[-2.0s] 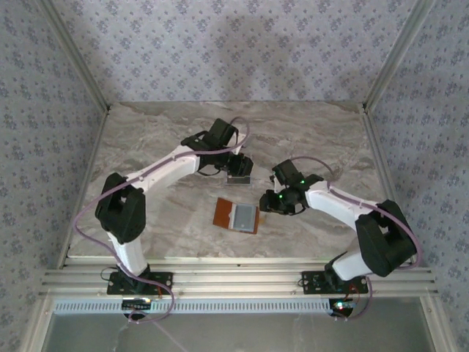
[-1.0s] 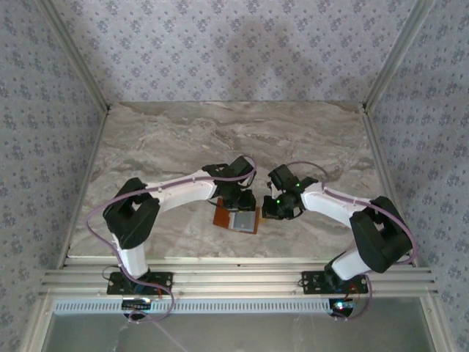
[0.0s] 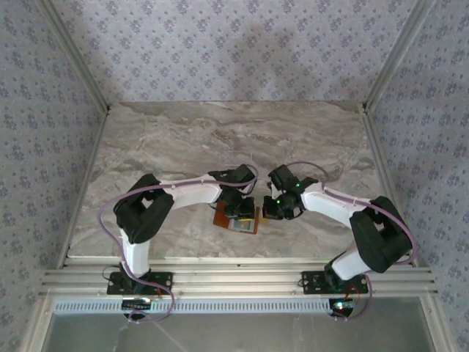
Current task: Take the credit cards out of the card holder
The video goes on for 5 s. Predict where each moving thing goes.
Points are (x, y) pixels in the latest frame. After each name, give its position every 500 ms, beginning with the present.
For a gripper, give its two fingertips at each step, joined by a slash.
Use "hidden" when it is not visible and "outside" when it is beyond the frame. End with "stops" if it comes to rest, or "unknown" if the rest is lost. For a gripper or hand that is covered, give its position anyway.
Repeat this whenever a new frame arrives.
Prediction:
robot's left gripper: (248, 219)/(251, 218) (234, 216)/(239, 216) (221, 210)/(226, 211) (208, 212)/(213, 213) (221, 201)/(225, 200) (236, 209)/(240, 208) (237, 212)/(240, 210) (233, 212)/(237, 211) (236, 210)/(239, 209) (236, 214)/(239, 213) (233, 214)/(236, 213)
robot's right gripper: (265, 216)/(265, 216) (265, 217)/(266, 217) (266, 217)/(266, 217) (268, 216)/(269, 216) (266, 208)/(272, 209) (256, 208)/(263, 209) (253, 216)/(259, 217) stops

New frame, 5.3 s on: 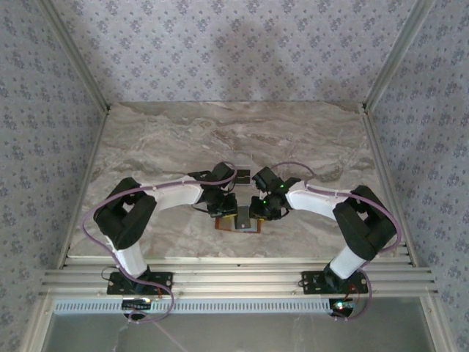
black credit card: (243, 218) (243, 218) (243, 218) (244, 218) (245, 218) (242, 217) (234, 216) (226, 204) (225, 190) (231, 178) (240, 171)
robot's left gripper: (232, 214)/(234, 213) (234, 211)/(238, 209) (231, 213)/(236, 211) (236, 213)/(239, 212) (238, 213)/(240, 211) (235, 211)/(236, 211) (228, 210)/(229, 210) (225, 198)/(225, 198) (223, 179)/(223, 180) (237, 177)/(237, 177) (246, 165)/(246, 165)
robot's right gripper: (253, 216)/(257, 217) (253, 217)/(257, 217) (253, 217)/(257, 217) (253, 217)/(258, 218) (254, 217)/(257, 217) (254, 217)/(257, 217) (254, 217)/(257, 217) (256, 218)/(260, 219) (258, 214)/(261, 215) (272, 204)/(275, 205) (279, 208)/(283, 209)

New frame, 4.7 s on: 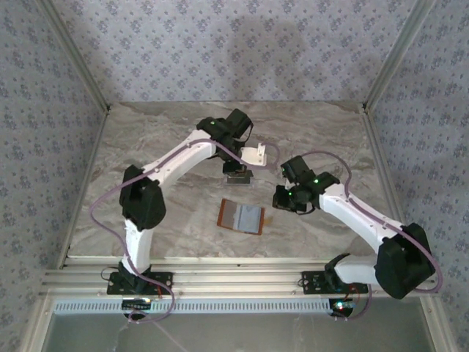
robot's left gripper: (244, 170)/(244, 171) (247, 164)/(247, 165) (243, 166)/(243, 167) (243, 167)/(243, 167) (244, 171)/(244, 172) (245, 164)/(246, 170) (248, 164)/(250, 169) (241, 170)/(246, 174) (244, 185)/(250, 186) (251, 204)/(256, 204) (256, 213)/(259, 213)
robot's right gripper: (276, 204)/(279, 205) (280, 207)/(284, 208) (281, 208)/(284, 209) (280, 208)/(284, 209) (278, 206)/(282, 208) (279, 207)/(283, 208) (276, 207)/(282, 209) (267, 209)/(275, 211) (265, 214)/(272, 214) (268, 219)/(272, 219) (270, 220)/(273, 221)

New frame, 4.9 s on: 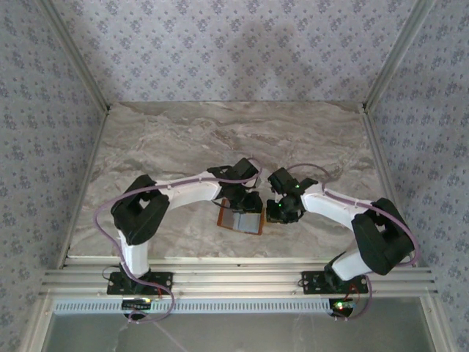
robot's left gripper: (256, 212)/(260, 212) (255, 218)/(257, 218) (247, 219)/(250, 219) (236, 215)/(244, 217) (226, 211)/(234, 214) (209, 208)/(217, 209) (230, 205)/(235, 204) (236, 207)/(240, 206) (236, 209)/(240, 208) (238, 216)/(241, 215) (236, 217)/(239, 217)
robot's right gripper: (270, 220)/(273, 221) (270, 220)/(273, 221) (270, 221)/(273, 221) (270, 221)/(273, 221) (270, 221)/(273, 221) (271, 217)/(276, 218) (259, 209)/(266, 209) (253, 218)/(260, 218) stops

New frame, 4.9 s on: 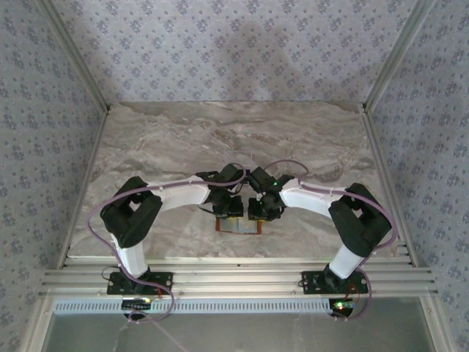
white credit card: (247, 219) (246, 219) (244, 219) (243, 219) (243, 219) (243, 219) (244, 219) (240, 219) (232, 211) (227, 201) (229, 186)
robot's left gripper: (236, 216)/(239, 216) (234, 217)/(237, 217) (231, 215)/(235, 215) (233, 215)/(236, 214) (234, 216)/(237, 214) (235, 216)/(238, 215) (239, 216)/(241, 215) (238, 216)/(238, 215) (226, 209)/(227, 209) (225, 194)/(225, 194) (228, 186)/(228, 186)
robot's right gripper: (253, 218)/(259, 218) (253, 218)/(260, 219) (254, 219)/(259, 219) (254, 219)/(259, 219) (254, 219)/(259, 219) (254, 219)/(259, 219) (255, 219)/(259, 219) (255, 219)/(259, 219) (255, 219)/(259, 219) (258, 218)/(262, 218) (267, 205)/(271, 205)

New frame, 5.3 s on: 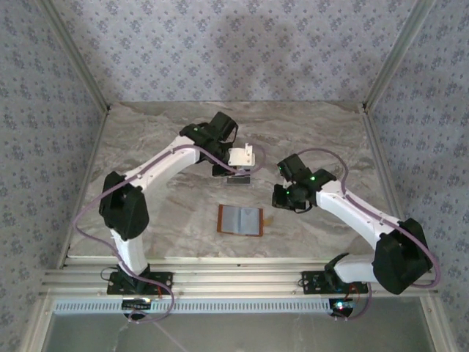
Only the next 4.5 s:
white credit card: (229, 177) (232, 173) (235, 168) (238, 164) (238, 167) stops
robot's left gripper: (235, 170)/(235, 170) (244, 152)/(244, 152) (240, 160)/(240, 160) (240, 163)/(240, 163) (240, 169)/(240, 169) (242, 163)/(241, 169) (244, 158)/(243, 164) (244, 161)/(244, 164) (246, 159)/(246, 162) (246, 152)/(247, 155)

